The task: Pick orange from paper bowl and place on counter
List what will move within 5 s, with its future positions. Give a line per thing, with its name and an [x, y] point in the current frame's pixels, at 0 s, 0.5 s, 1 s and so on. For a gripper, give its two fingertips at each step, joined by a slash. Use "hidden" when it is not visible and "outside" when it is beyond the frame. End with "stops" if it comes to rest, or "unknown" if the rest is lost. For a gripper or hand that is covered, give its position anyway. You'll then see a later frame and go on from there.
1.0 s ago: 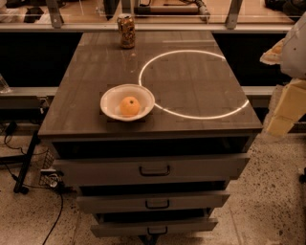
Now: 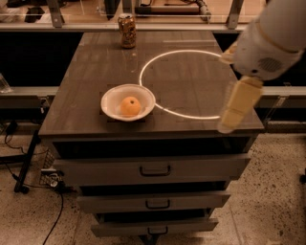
robot gripper with yellow fingers: [224, 130]/[220, 59] [174, 115]/[174, 52] [160, 111]/[163, 50] [152, 109]/[159, 50] [138, 104]/[150, 54] [128, 102]/[141, 61] [122, 104]/[133, 73] [121, 104]/[127, 84] [120, 103]/[124, 90] [118, 112]/[122, 95] [119, 112]/[122, 96]

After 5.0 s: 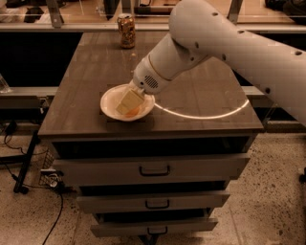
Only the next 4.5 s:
orange: [130, 107] [129, 107] [137, 95] [149, 76] [162, 57] [168, 64] [175, 70] [179, 74] stops
robot gripper with yellow fingers: [119, 112]/[122, 96] [118, 112]/[122, 97] [126, 99]/[130, 85] [138, 79]/[142, 65] [151, 59]/[155, 45] [157, 66]/[162, 52] [164, 72]/[169, 59] [169, 79]/[175, 64] [168, 88]/[180, 62] [175, 86]/[191, 57]

